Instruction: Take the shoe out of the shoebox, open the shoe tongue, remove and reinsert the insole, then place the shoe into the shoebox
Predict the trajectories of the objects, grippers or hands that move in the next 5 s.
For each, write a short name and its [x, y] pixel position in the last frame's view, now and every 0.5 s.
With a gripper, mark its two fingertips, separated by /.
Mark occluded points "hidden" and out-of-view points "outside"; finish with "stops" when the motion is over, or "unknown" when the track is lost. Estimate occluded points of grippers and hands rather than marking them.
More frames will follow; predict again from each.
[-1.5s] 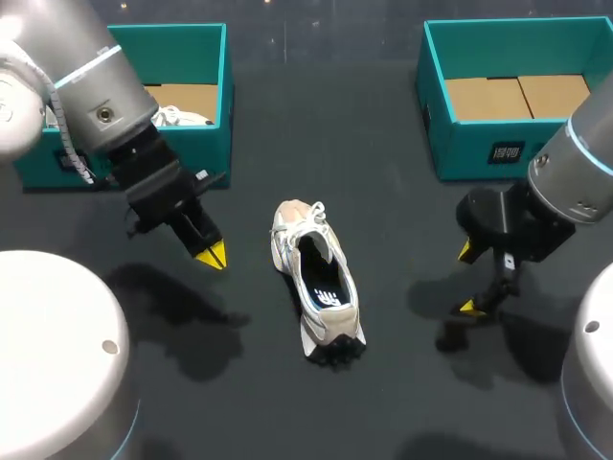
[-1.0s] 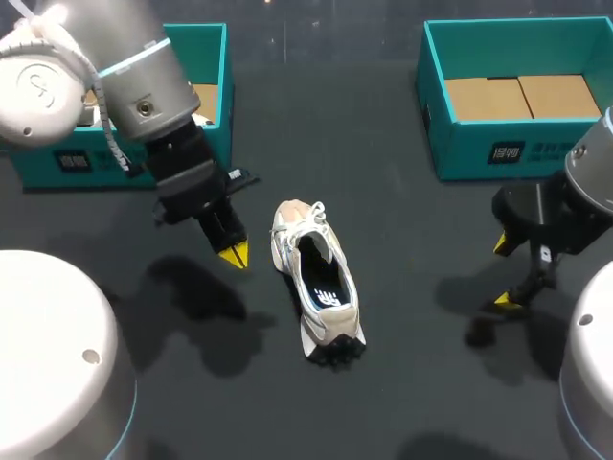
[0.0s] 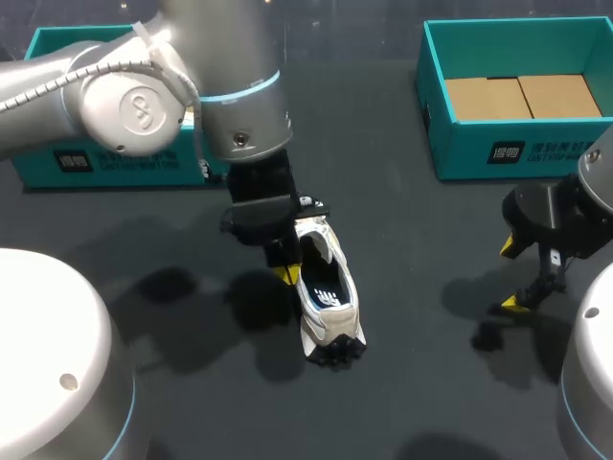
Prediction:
robot's left gripper: [290, 280]/[290, 280] [304, 288]/[304, 288] [315, 297]/[315, 297] [317, 307]/[317, 307] [320, 309]/[320, 309] [328, 317]/[328, 317] [327, 303]/[327, 303] [318, 313]/[317, 313] [343, 307]/[343, 307] [333, 326]/[332, 326] [340, 305]/[340, 305]

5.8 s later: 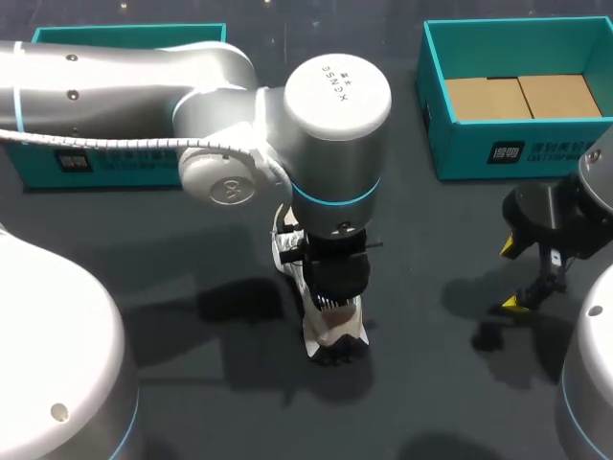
robot's left gripper: [337, 282]/[322, 285] [334, 283]/[319, 286] [340, 282]/[313, 288] [341, 276]/[310, 283] [341, 275]/[315, 281] [337, 271]/[312, 277] [338, 270]/[310, 277] [342, 267]/[303, 276] [345, 266]/[304, 275] [343, 259]/[304, 269] [329, 239]/[293, 249]

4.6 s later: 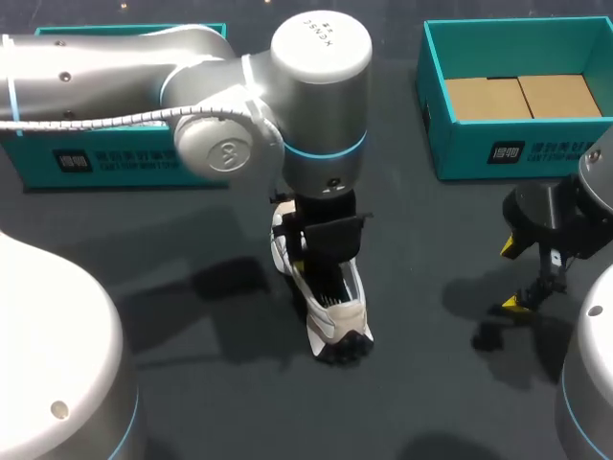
robot's left gripper: [341, 256]/[303, 266] [326, 235]/[290, 245] [316, 207]/[283, 217] [292, 181]/[275, 186] [309, 208]/[293, 213] [323, 251]/[309, 256] [334, 254]/[318, 259] [336, 286]/[320, 290] [343, 277]/[317, 286] [353, 264]/[298, 285] [350, 266]/[307, 305]

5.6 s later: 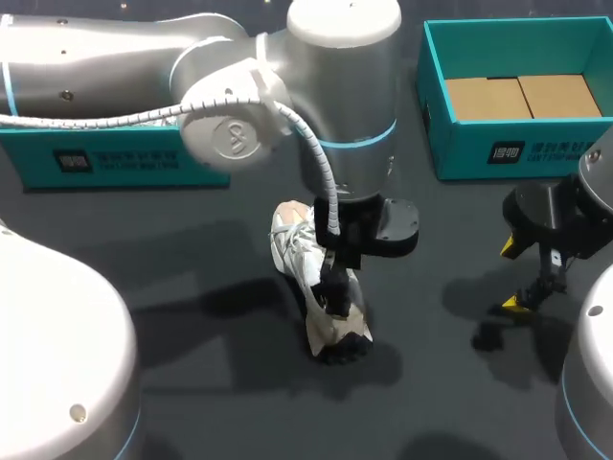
beige and white sneaker: [321, 281] [321, 281] [321, 281] [321, 281] [321, 281] [321, 281] [323, 274] [319, 226] [287, 146] [258, 84] [244, 66]
robot's left gripper: [353, 272]/[340, 319] [347, 284]/[364, 333] [343, 296]/[363, 343] [343, 313]/[361, 360] [341, 322]/[355, 360] [342, 332]/[350, 356] [344, 341]/[347, 350] [340, 299]/[342, 307] [311, 210]/[314, 218] [274, 129]/[276, 134] [262, 111]/[264, 116]

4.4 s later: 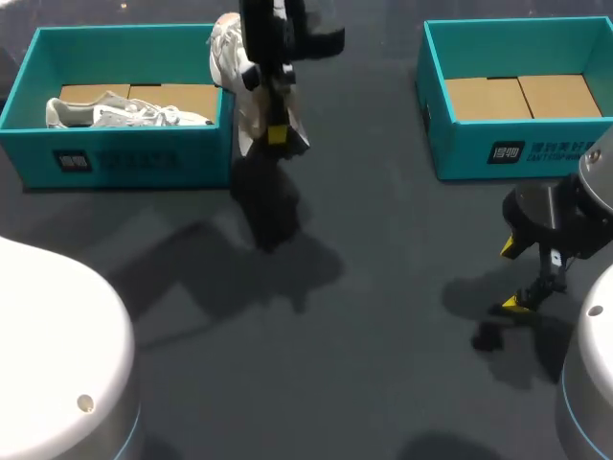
beige and white sneaker: [258, 85] [258, 78] [188, 17] [156, 6] [126, 2] [101, 1] [92, 1] [97, 2] [111, 6] [109, 17] [111, 24]
robot's left gripper: [275, 137]/[277, 142] [274, 124]/[276, 129] [193, 54]/[194, 58] [146, 29]/[146, 33] [128, 24]/[127, 28] [83, 15]/[82, 19] [55, 13]/[50, 16] [45, 12]/[38, 15] [38, 14]/[29, 14] [22, 10]/[13, 8] [27, 18]/[18, 16]

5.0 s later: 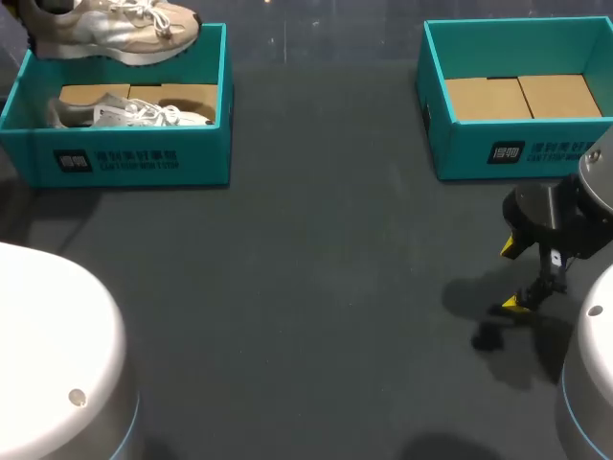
beige and white sneaker: [111, 24] [118, 36] [124, 47] [131, 57] [136, 65] [138, 70] [139, 73] [141, 77] [143, 80] stops
robot's left gripper: [27, 18]/[18, 16] [30, 25]/[21, 23] [45, 45]/[37, 43] [56, 49]/[48, 47] [63, 57]/[55, 55] [66, 61]/[58, 59] [67, 64]/[59, 62] [71, 73]/[64, 71] [77, 78]/[69, 76] [81, 83]/[67, 80] [91, 75]/[60, 69]

